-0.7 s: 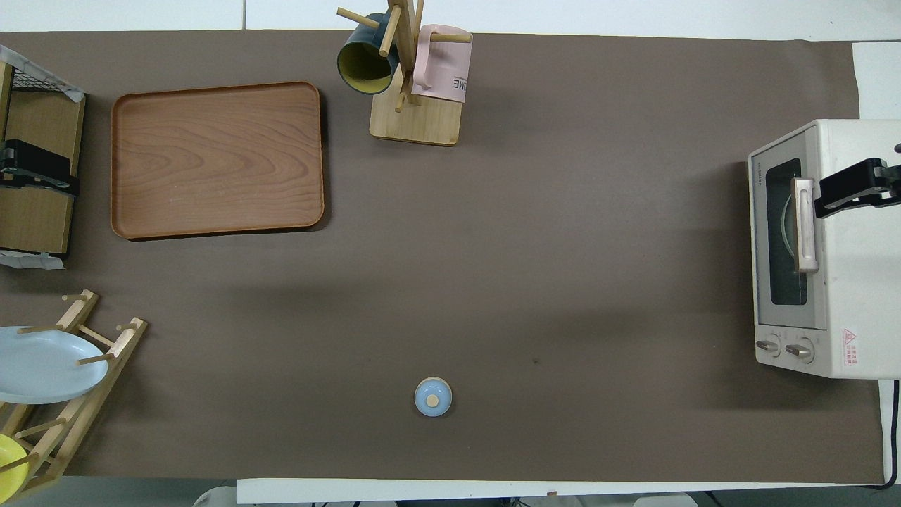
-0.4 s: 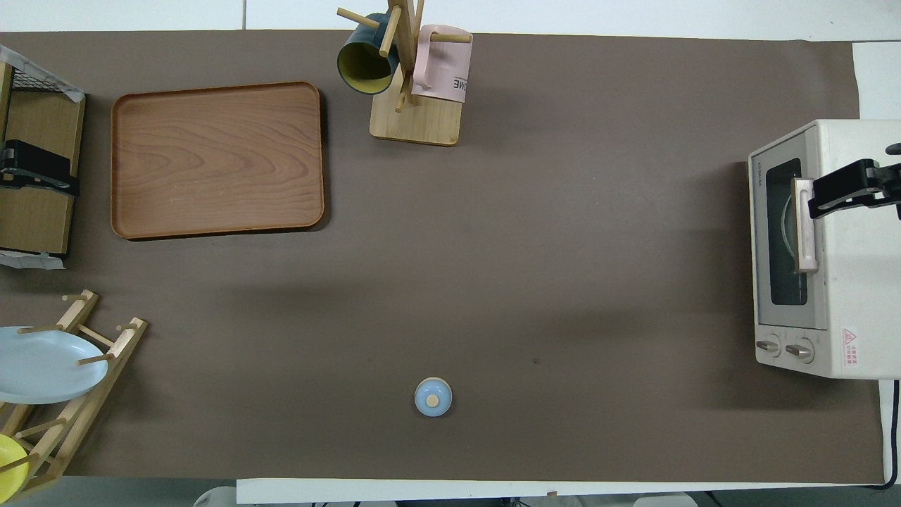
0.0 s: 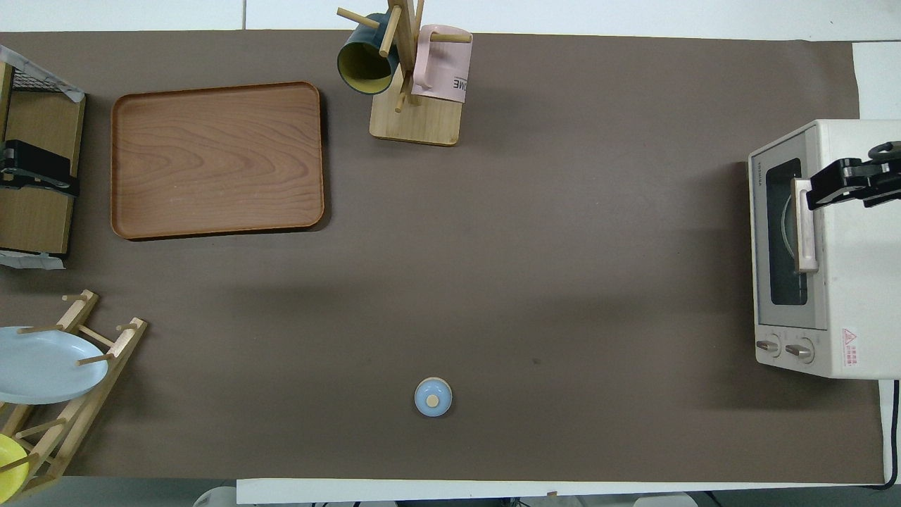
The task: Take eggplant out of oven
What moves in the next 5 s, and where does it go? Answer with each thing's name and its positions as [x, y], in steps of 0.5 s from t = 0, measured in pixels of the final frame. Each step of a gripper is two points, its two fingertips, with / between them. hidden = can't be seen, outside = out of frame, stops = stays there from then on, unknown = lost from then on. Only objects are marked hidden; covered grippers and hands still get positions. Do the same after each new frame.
toaster oven door: [787, 230] [787, 230] [787, 230] [764, 230] [732, 234] [708, 239] stops
robot's right gripper: [867, 198]/[812, 201] [798, 217]/[797, 217] [808, 231]/[807, 231] [779, 230]/[779, 230] [676, 218]/[675, 218] [652, 215]/[651, 215] [662, 222]/[644, 221] [754, 236]/[719, 232] [740, 236]/[708, 234] [738, 240]/[716, 242] [695, 233]/[693, 233]

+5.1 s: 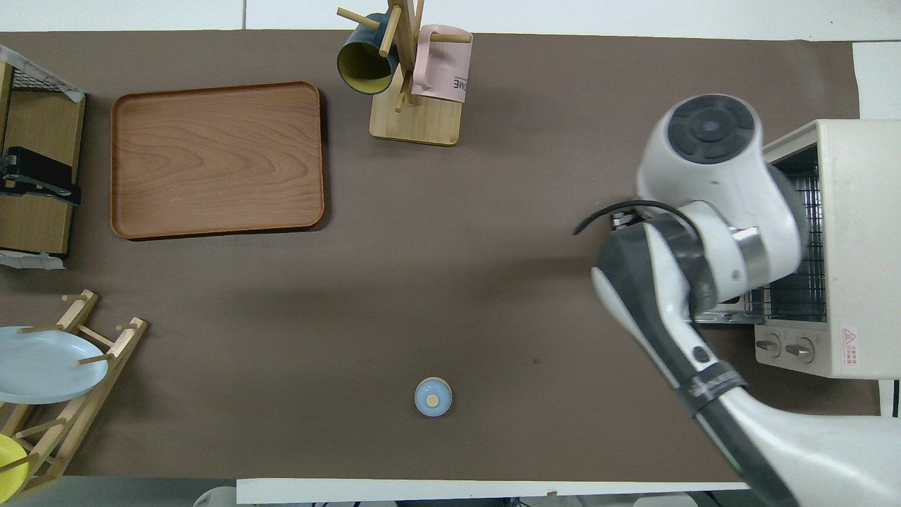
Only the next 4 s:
toaster oven door: [708, 239] [708, 239] [708, 239] [708, 239] [708, 239] [709, 239] [712, 239] [750, 234] [787, 230]
dark purple eggplant: hidden hidden [431, 279] hidden hidden [397, 261] [257, 185] [225, 166] [227, 166]
robot's left gripper: [69, 195]/outside [69, 196]/outside [94, 206]/[20, 215] [301, 225]/[243, 232] [456, 278]/[409, 281] [410, 236]/[392, 239] [232, 163]/[213, 166] [195, 129]/[137, 138] [88, 153]/[6, 159]
robot's right gripper: [646, 230]/[644, 231] [426, 260]/[425, 260] [376, 268]/[358, 266] [495, 177]/[476, 176] [628, 230]/[627, 230] [655, 249]/[654, 249] [665, 245]/[664, 245] [787, 226]/[786, 226] [846, 237]/[822, 242]

